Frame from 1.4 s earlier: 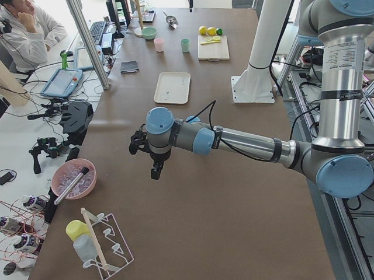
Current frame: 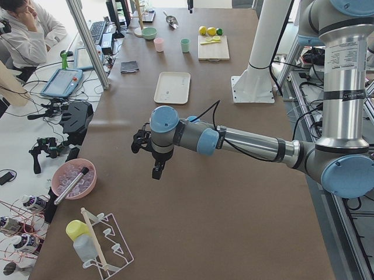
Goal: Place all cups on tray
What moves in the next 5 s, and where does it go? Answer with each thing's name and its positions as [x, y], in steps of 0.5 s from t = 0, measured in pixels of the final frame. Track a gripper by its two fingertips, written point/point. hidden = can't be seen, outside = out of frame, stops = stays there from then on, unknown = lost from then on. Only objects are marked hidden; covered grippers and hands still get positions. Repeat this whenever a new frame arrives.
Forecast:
green cup: [185, 45] [185, 45] [185, 45] [185, 45] [185, 45] [185, 45] [185, 45] [184, 47] [181, 50] [179, 60] [178, 69]
robot's left gripper: [158, 176]/[165, 158] [158, 175]/[165, 157] [158, 176]/[165, 157] [159, 176]/[165, 157] [159, 177]/[165, 158] [159, 178]/[165, 160] [159, 178]/[165, 160] [159, 176]/[165, 157] [162, 156]/[167, 139] [177, 134]/[179, 120] [186, 131]/[188, 118]
robot's right gripper: [191, 15]/[189, 12] [191, 20]/[188, 18] [189, 29]/[186, 27] [189, 31]/[183, 31] [186, 39]/[181, 37] [183, 41]/[179, 37] [186, 44]/[183, 41] [185, 45]/[185, 45] [180, 49]/[179, 49] [178, 61]/[178, 61] [178, 69]/[178, 68]

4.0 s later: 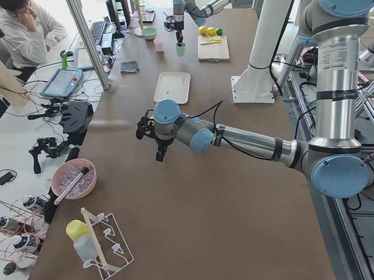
green cup: [181, 50] [180, 59] [179, 69] [179, 73] hidden hidden hidden hidden hidden hidden [179, 74]
blue cup: [193, 124] [193, 124] [193, 124] [193, 124] [189, 113] [183, 95] [176, 88] [169, 89] [168, 90] hidden hidden
robot's left gripper: [161, 158]/[166, 140] [176, 135]/[178, 120] [186, 131]/[187, 117] [191, 133]/[192, 122] [191, 127]/[192, 125] [183, 99]/[183, 99] [174, 89]/[174, 88] [167, 93]/[168, 90] [164, 93]/[166, 83] [159, 98]/[162, 85] [148, 120]/[153, 108]
robot's right gripper: [180, 48]/[180, 48] [178, 61]/[178, 60] [178, 69]/[178, 68] [176, 69]/[175, 67] [169, 57]/[169, 53] [162, 33]/[162, 30] [160, 29]/[160, 26] [159, 34]/[159, 30] [160, 41]/[160, 37] [160, 44]/[160, 41] [159, 44]/[159, 44]

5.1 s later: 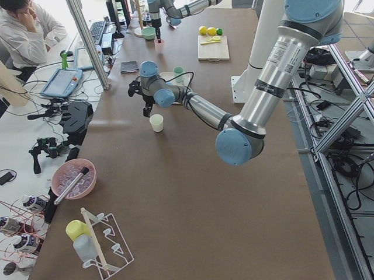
pink cup: [159, 45] [160, 53] [161, 60] [163, 64] [165, 68] [166, 71] hidden hidden hidden [166, 71] [166, 71]
pale yellow cup: [157, 123] [157, 123] [159, 120] [166, 110] [174, 100] [180, 92] stops
robot's left gripper: [148, 123]/[153, 111] [153, 130]/[158, 119] [156, 126]/[158, 123] [154, 107]/[154, 106] [167, 97]/[167, 97] [179, 96]/[179, 96] [179, 97]/[181, 91] [168, 105]/[173, 94] [156, 135]/[164, 123] [156, 167]/[165, 152] [159, 174]/[168, 159]
robot's right gripper: [159, 45]/[159, 45] [159, 53]/[159, 53] [164, 60]/[164, 60] [167, 66]/[167, 65] [168, 68]/[168, 66] [166, 66]/[166, 61] [163, 61]/[164, 56] [162, 45]/[163, 41] [168, 27]/[168, 23] [178, 19]/[177, 15] [179, 18]/[178, 14]

